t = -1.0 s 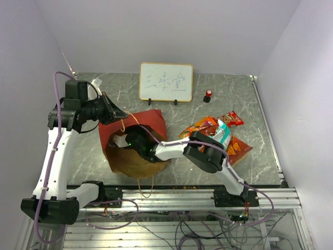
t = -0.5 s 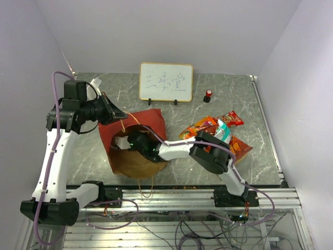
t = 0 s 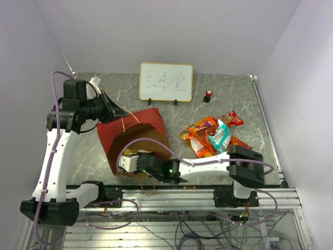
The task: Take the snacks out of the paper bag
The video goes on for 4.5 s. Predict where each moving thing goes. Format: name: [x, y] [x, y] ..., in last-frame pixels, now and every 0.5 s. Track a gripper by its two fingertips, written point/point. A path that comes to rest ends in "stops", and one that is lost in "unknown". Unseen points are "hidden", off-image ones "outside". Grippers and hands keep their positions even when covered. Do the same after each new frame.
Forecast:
red paper bag: [133, 142] [133, 139] [140, 132] [131, 128] [120, 125] [112, 123] stops
yellow M&M's packet: [136, 153] [144, 134] [159, 108] [171, 107] [185, 108] [193, 115] [192, 161] [194, 164] stops
robot's left gripper: [128, 114]/[128, 114] [133, 98]/[133, 98] [124, 87]/[124, 87] [94, 96]/[94, 96] [76, 108]/[76, 108] [67, 113]/[78, 98] [59, 110]/[71, 93] [66, 93]/[79, 79] [68, 50]/[89, 51] [66, 47]/[90, 52]
robot's right gripper: [138, 154]/[139, 152] [151, 137]/[152, 135] [162, 110]/[163, 109] [193, 90]/[194, 90] [201, 100]/[202, 100] [195, 117]/[196, 117] [186, 148]/[187, 147] [180, 141]/[196, 136] [212, 75]/[237, 71] [262, 65]/[290, 70]

